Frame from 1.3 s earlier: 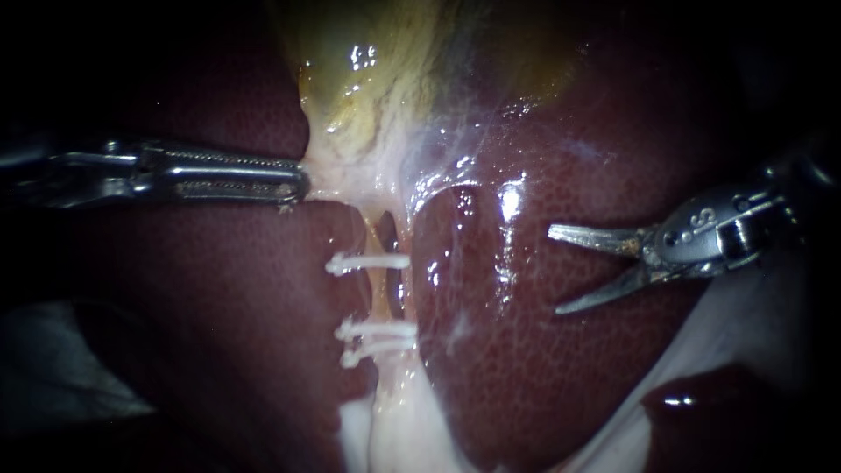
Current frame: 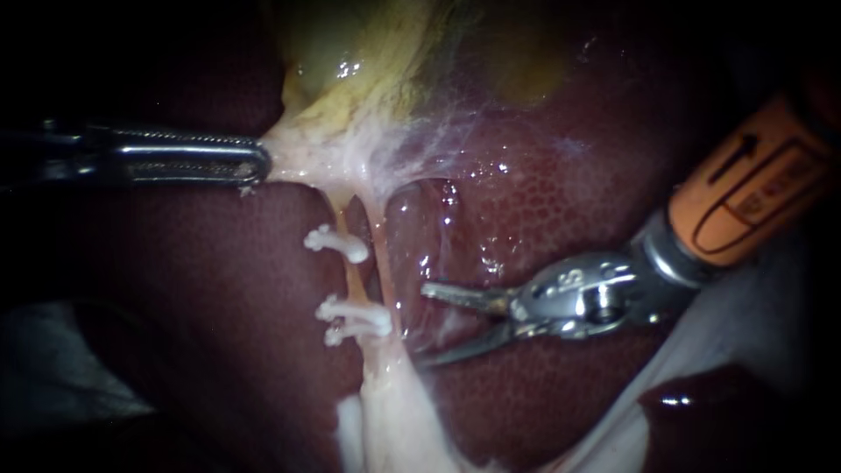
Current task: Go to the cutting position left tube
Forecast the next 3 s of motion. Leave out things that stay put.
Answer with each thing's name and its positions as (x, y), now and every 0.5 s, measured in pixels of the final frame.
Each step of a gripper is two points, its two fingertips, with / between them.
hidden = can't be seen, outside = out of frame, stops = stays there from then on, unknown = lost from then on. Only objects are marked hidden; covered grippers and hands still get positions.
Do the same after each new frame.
yellowish tube with white clips: (355, 279) (355, 281) (355, 281) (349, 283) (344, 285) (339, 291) (336, 296)
right gripper: (423, 289)/(415, 367) (364, 280)/(361, 348) (363, 271)/(360, 335) (321, 274)/(321, 337) (280, 277)/(281, 340) (260, 276)/(260, 337) (251, 275)/(250, 335)

